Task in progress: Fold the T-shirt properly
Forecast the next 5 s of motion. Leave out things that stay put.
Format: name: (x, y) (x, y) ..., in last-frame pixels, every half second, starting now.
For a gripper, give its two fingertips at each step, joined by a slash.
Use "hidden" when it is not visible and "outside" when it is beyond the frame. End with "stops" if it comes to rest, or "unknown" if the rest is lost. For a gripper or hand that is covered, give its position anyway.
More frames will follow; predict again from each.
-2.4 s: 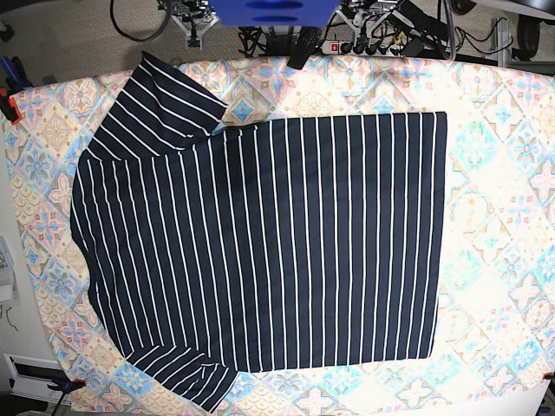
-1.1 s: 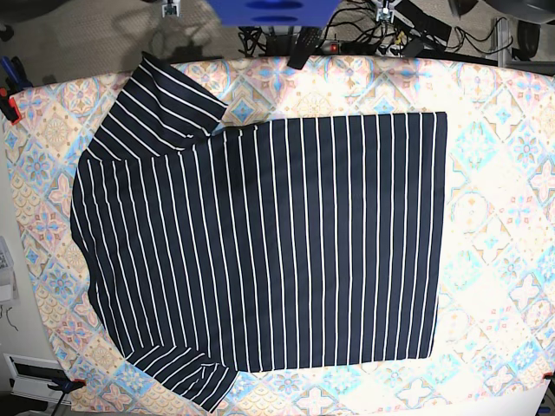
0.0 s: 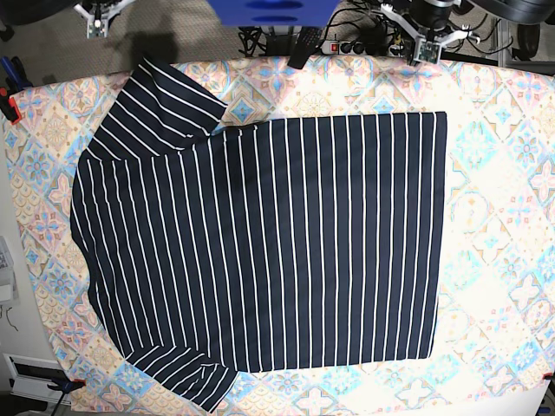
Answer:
robot's left gripper: (413, 55)/(412, 55) (442, 113)/(440, 113) (437, 100)/(421, 109) (439, 101)/(429, 114) (436, 121)/(429, 133) (424, 121)/(424, 122) stops
robot's right gripper: (108, 17)/(108, 17) (107, 43)/(107, 43) (107, 53)/(107, 53) (107, 54)/(107, 54) (107, 54)/(107, 54) (121, 54)/(117, 54) (153, 72)/(140, 73) (165, 56)/(150, 58) (165, 47)/(149, 50) (162, 40)/(145, 44) (166, 42)/(140, 47)

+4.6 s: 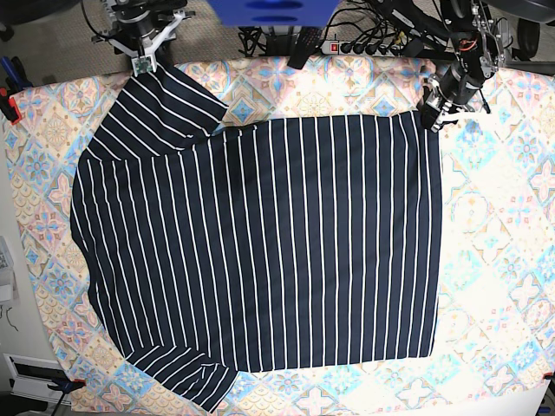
navy white-striped T-shirt: (258, 238) (258, 238) (258, 238) (258, 234) (262, 219) (266, 213) (264, 229) (265, 245) (266, 253) stops
robot's left gripper: (426, 121)/(425, 122) (426, 120)/(425, 122) (426, 120)/(425, 122) (425, 115)/(425, 116) (435, 85)/(434, 87) (450, 97)/(449, 98) (456, 160)/(455, 161) (459, 204)/(458, 205) (456, 216)/(455, 217) (461, 224)/(460, 225) (461, 206)/(454, 216)
robot's right gripper: (162, 40)/(144, 44) (166, 52)/(140, 57) (161, 50)/(143, 53) (151, 54)/(150, 55) (150, 24)/(148, 24) (122, 55)/(121, 56) (120, 148)/(119, 148) (132, 211)/(131, 211) (139, 250)/(138, 250) (155, 284)/(154, 284) (168, 268)/(155, 272)

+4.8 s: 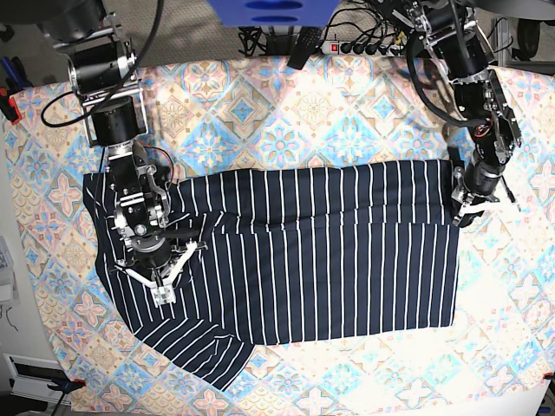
navy white-striped T-shirt: (267, 257) (267, 257) (267, 257) (267, 257) (267, 257) (267, 257) (267, 257) (267, 257) (267, 257) (263, 223) (257, 179)
robot's left gripper: (457, 221)/(457, 222) (456, 192)/(449, 203) (449, 170)/(441, 180) (433, 145)/(426, 168) (427, 165)/(424, 189) (422, 174)/(422, 175) (422, 173)/(422, 174) (422, 173)/(422, 174) (423, 173)/(423, 174) (428, 143)/(428, 144) (427, 99)/(427, 99)
robot's right gripper: (167, 274)/(164, 275) (175, 250)/(151, 259) (146, 204)/(121, 210) (145, 202)/(120, 208) (146, 195)/(121, 202) (127, 183)/(102, 188) (111, 178)/(92, 169) (124, 177)/(113, 162) (126, 192)/(121, 183) (102, 146)/(102, 145) (92, 102)/(92, 101)

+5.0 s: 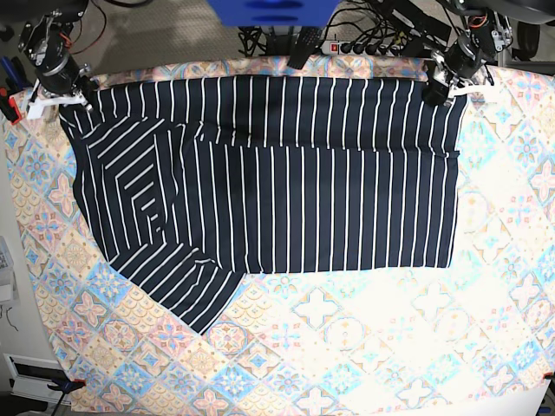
navy white-striped T-shirt: (257, 179) (255, 175) (252, 171) (251, 167) stops
robot's left gripper: (427, 99)/(427, 99) (426, 84)/(425, 84) (447, 72)/(445, 84) (467, 105)/(464, 117) (462, 160)/(456, 171) (470, 209)/(463, 222) (448, 225)/(437, 235) (456, 223)/(445, 233) (446, 216)/(435, 226) (439, 213)/(439, 214) (442, 199)/(442, 200)
robot's right gripper: (92, 102)/(92, 101) (89, 86)/(88, 85) (87, 92)/(80, 81) (67, 86)/(61, 70) (52, 146)/(40, 132) (120, 211)/(100, 204) (139, 215)/(119, 209) (138, 216)/(119, 209) stops

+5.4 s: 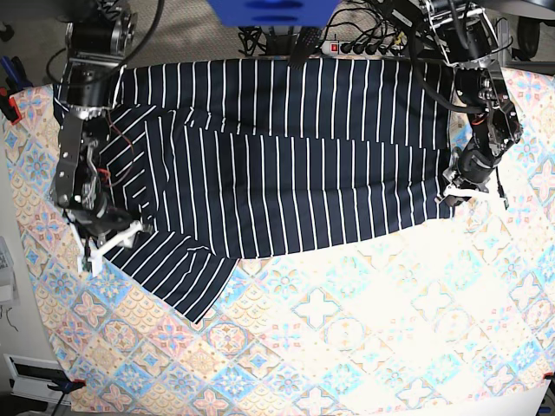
navy white-striped T-shirt: (245, 162) (244, 161) (244, 158) (244, 153) (244, 148) (242, 137) (240, 129) (239, 127) (239, 126) (235, 123) (235, 122)
robot's left gripper: (448, 197)/(448, 197) (447, 197)/(446, 198) (456, 196)/(455, 197) (455, 192)/(454, 192) (460, 193)/(460, 193) (461, 169)/(460, 170) (455, 138)/(454, 139) (453, 134)/(452, 134) (453, 137)/(452, 138) (450, 117)/(449, 117) (444, 107)/(440, 109)
robot's right gripper: (135, 230)/(115, 226) (112, 249)/(93, 247) (114, 236)/(95, 237) (115, 234)/(113, 234) (93, 232)/(91, 232) (80, 191)/(78, 191) (82, 174)/(81, 174) (75, 166)/(74, 166) stops

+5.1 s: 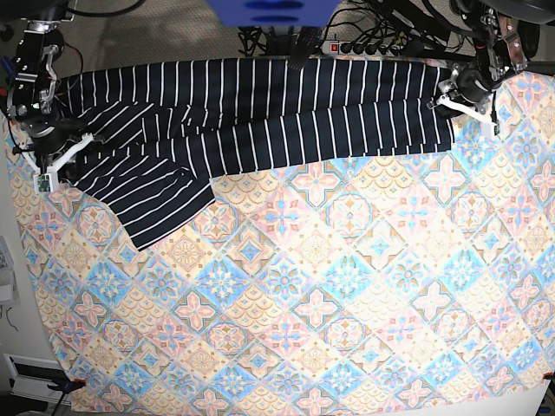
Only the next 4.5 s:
navy white-striped T-shirt: (235, 122) (235, 122) (235, 122) (235, 122) (235, 121) (236, 120) (244, 116) stops
robot's left gripper: (445, 106)/(438, 109) (446, 106)/(438, 110) (446, 107)/(438, 110) (446, 107)/(437, 111) (446, 112)/(438, 115) (446, 113)/(437, 116) (446, 116)/(437, 119) (446, 116)/(437, 119) (459, 116)/(451, 121) (464, 112)/(449, 121)
robot's right gripper: (76, 164)/(72, 164) (78, 191)/(52, 187) (130, 213)/(105, 216) (134, 209)/(110, 210) (124, 202)/(123, 202) (99, 179)/(98, 179) (79, 128)/(79, 128) (102, 126)/(95, 127) (92, 153)/(78, 152) (196, 129)/(182, 135)

